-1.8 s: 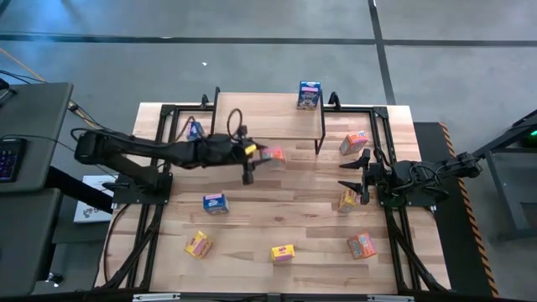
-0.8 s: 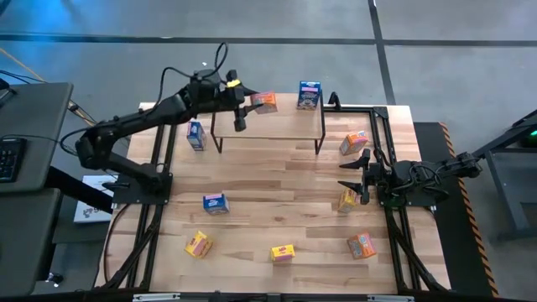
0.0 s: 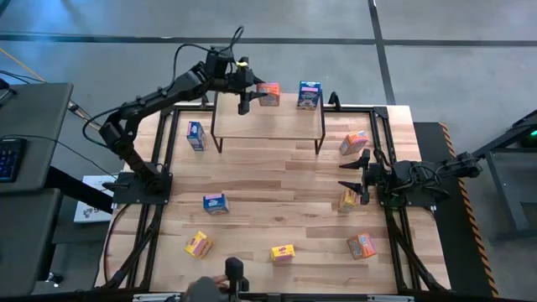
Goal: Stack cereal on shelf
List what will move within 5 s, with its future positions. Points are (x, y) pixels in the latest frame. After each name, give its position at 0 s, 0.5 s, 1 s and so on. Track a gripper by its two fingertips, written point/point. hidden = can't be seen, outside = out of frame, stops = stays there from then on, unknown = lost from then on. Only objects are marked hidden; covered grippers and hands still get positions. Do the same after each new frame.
robot's left gripper: (266, 86)/(267, 94) (268, 89)/(268, 97) (267, 88)/(268, 97) (267, 86)/(268, 97) (267, 82)/(269, 96) (262, 77)/(264, 92) (260, 102)/(260, 117) (260, 132)/(258, 147) (263, 151)/(260, 167) (263, 166)/(261, 183) (255, 163)/(259, 179)

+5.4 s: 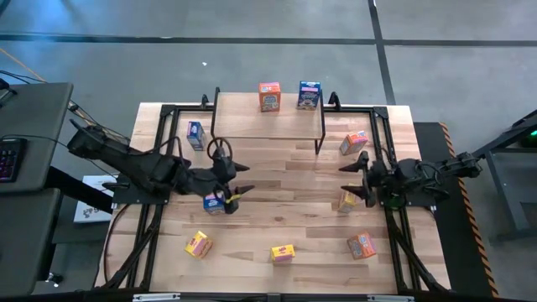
yellow cereal box: (283, 253) (283, 253) (283, 253) (283, 253) (283, 253) (283, 253) (283, 253) (283, 253) (283, 253) (282, 253) (278, 239)
robot's left gripper: (250, 168)/(255, 184) (229, 153)/(237, 168) (228, 151)/(235, 168) (228, 151)/(235, 168) (228, 151)/(235, 168) (229, 151)/(235, 168) (230, 153)/(236, 170) (234, 147)/(241, 162) (235, 146)/(242, 162) (235, 145)/(242, 162) (237, 141)/(243, 157)
robot's right gripper: (341, 186)/(339, 170) (344, 181)/(340, 164) (322, 193)/(319, 175) (307, 223)/(303, 204) (299, 241)/(294, 222) (295, 255)/(290, 236) (295, 260)/(289, 242) (293, 260)/(287, 242) (290, 260)/(285, 242) stops

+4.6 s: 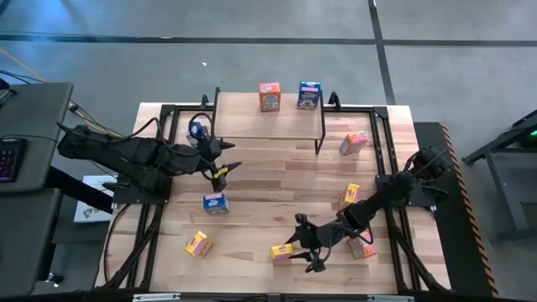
yellow cereal box: (282, 253) (276, 235) (271, 218) (274, 181) (276, 169) stops
robot's left gripper: (235, 145)/(242, 161) (238, 140)/(243, 156) (239, 139)/(243, 156) (249, 149)/(249, 168) (263, 152)/(263, 170) (262, 153)/(261, 172) (264, 157)/(262, 175) (264, 156)/(263, 174) (266, 157)/(264, 175) (266, 161)/(264, 173) (266, 161)/(265, 173)
robot's right gripper: (289, 258)/(285, 246) (286, 256)/(283, 245) (277, 224)/(275, 213) (278, 188)/(277, 177) (280, 175)/(280, 164) (281, 177)/(281, 165) (280, 175)/(280, 164) stops

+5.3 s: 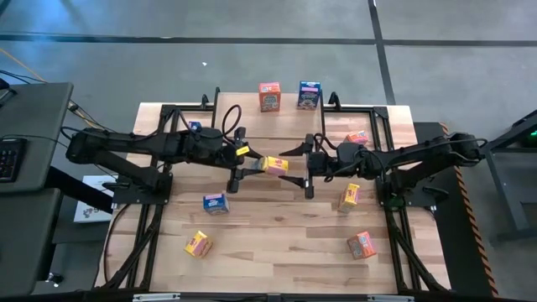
yellow cereal box: (275, 166) (274, 158) (260, 134) (244, 106) (239, 94) stops
robot's left gripper: (266, 159)/(265, 170) (265, 150)/(263, 161) (251, 117)/(253, 127) (237, 94)/(238, 103) (229, 86)/(232, 93) stops
robot's right gripper: (278, 175)/(279, 154) (296, 168)/(297, 146) (314, 165)/(314, 143) stops

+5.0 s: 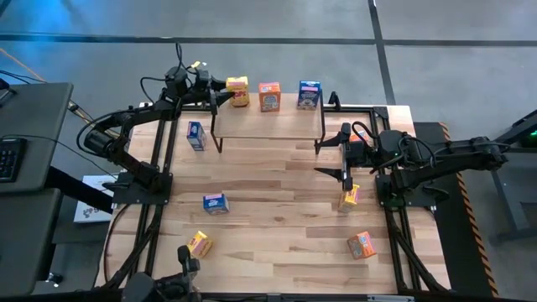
robot's left gripper: (232, 85)/(235, 93) (229, 80)/(232, 89) (221, 74)/(224, 84) (226, 81)/(226, 92) (234, 94)/(232, 106) stops
robot's right gripper: (314, 167)/(314, 146) (314, 167)/(314, 146) (314, 167)/(314, 146) (314, 168)/(314, 148) (317, 147)/(324, 127) (339, 125)/(347, 107) (350, 136)/(354, 119) (352, 142)/(353, 125) (357, 148)/(357, 132) stops

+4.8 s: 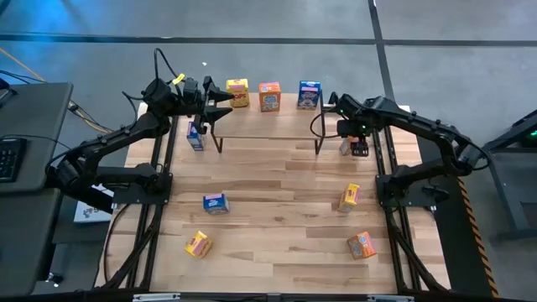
orange cereal box: (354, 143) (354, 143) (355, 144) (356, 147) (354, 144) (352, 140) (340, 136) (328, 132) (314, 132) (299, 128) (286, 117)
robot's left gripper: (235, 96)/(233, 108) (235, 96)/(233, 108) (235, 96)/(233, 108) (235, 96)/(233, 109) (234, 90)/(234, 106) (234, 88)/(235, 105) (235, 91)/(236, 107) (241, 101)/(240, 118) (256, 114)/(257, 131) (260, 116)/(262, 133) (260, 114)/(261, 132)
robot's right gripper: (354, 146)/(355, 130) (354, 145)/(354, 131) (355, 144)/(355, 135) (355, 147)/(356, 139) (354, 149)/(355, 142) (352, 140)/(355, 132) (342, 133)/(346, 124) (336, 131)/(339, 122) (320, 130)/(322, 121) (305, 131)/(306, 122) (292, 117)/(293, 107)

